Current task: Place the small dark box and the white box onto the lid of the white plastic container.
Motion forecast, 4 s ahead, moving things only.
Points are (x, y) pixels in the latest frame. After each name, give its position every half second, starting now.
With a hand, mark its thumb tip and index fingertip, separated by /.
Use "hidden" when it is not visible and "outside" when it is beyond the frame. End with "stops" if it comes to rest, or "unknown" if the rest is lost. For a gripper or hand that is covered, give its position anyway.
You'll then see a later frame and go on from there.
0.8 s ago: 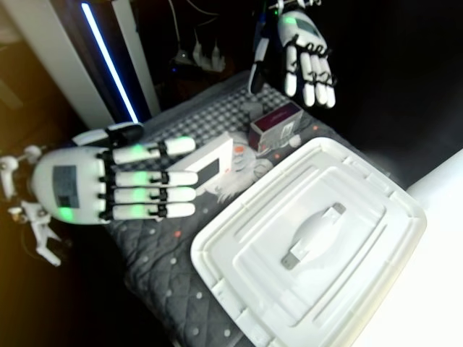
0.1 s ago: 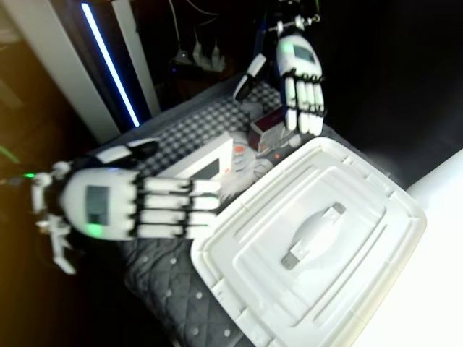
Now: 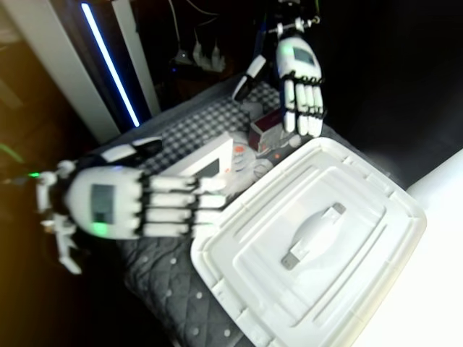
small dark maroon box: (276, 127) (277, 126) (276, 124) (273, 116) (290, 108) (317, 135) (320, 167) stops
white box with dark panel: (196, 173) (194, 170) (192, 167) (190, 163) (199, 154) (229, 173) (252, 203) stops
white plastic container lid: (310, 242) (302, 227) (297, 218) (299, 219) stops
left robot hand: (160, 144)/(224, 184) (163, 165)/(208, 179) (164, 175)/(200, 177) (161, 171)/(199, 174) (166, 161)/(205, 168) (195, 179)/(238, 195) (226, 197)/(285, 220) (229, 180)/(304, 205) (222, 171)/(299, 194)
right robot hand: (236, 100)/(289, 132) (256, 109)/(286, 133) (264, 113)/(282, 133) (264, 101)/(278, 124) (281, 89)/(296, 113) (308, 116)/(334, 140) (306, 152)/(358, 184) (303, 152)/(365, 182) (313, 143)/(367, 168)

